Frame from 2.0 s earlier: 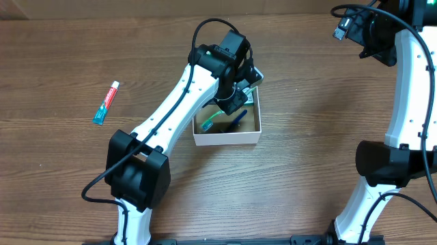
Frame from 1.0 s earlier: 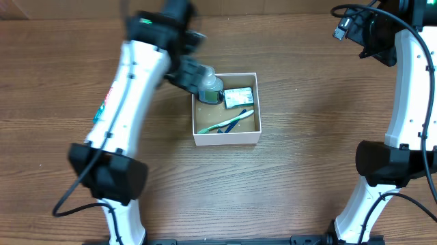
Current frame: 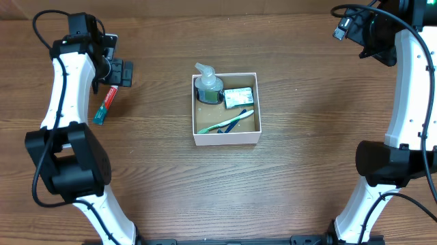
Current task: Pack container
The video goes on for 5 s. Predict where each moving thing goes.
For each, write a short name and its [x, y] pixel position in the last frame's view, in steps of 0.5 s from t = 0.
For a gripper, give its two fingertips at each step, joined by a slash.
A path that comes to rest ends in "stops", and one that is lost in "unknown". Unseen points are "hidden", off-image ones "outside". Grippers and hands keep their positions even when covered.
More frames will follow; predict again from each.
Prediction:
red and teal toothpaste tube: [106, 103] [106, 103] [106, 103] [106, 103] [109, 102] [113, 103] [128, 84] [151, 65] [203, 71] [227, 84] [223, 118]
robot's left gripper: [96, 75]/[129, 78] [104, 91]/[134, 90] [99, 107]/[124, 100] [101, 104]/[124, 99] [108, 107]/[118, 105] [114, 110]/[118, 109] [121, 102]/[124, 100] [152, 70]/[156, 70] [206, 75]/[209, 77] [222, 85]/[225, 88] [218, 115]/[221, 118]

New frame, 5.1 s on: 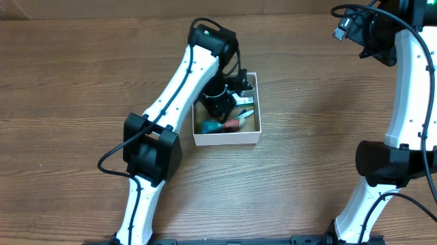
blue razor: [232, 123] [225, 115] stops
robot's left gripper: [220, 116]/[224, 121] [219, 111]/[230, 126] [190, 94]/[221, 117] [135, 149]/[179, 169] [169, 163]/[205, 181] [180, 141]/[215, 157] [168, 127]/[200, 142] [145, 125]/[180, 140] [136, 134]/[172, 146] [129, 140]/[165, 147] [123, 142]/[160, 146]

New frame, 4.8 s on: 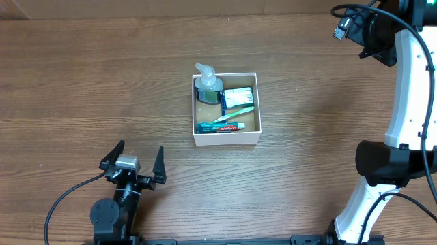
robot's right gripper: [337, 37]/[373, 54] [337, 37]/[373, 54] [337, 37]/[373, 54] [337, 37]/[373, 54] [337, 37]/[373, 54] [346, 64]/[389, 83] [355, 125]/[400, 142] [349, 97]/[387, 101] [309, 135]/[350, 119] [312, 136]/[352, 127] [309, 137]/[346, 132]

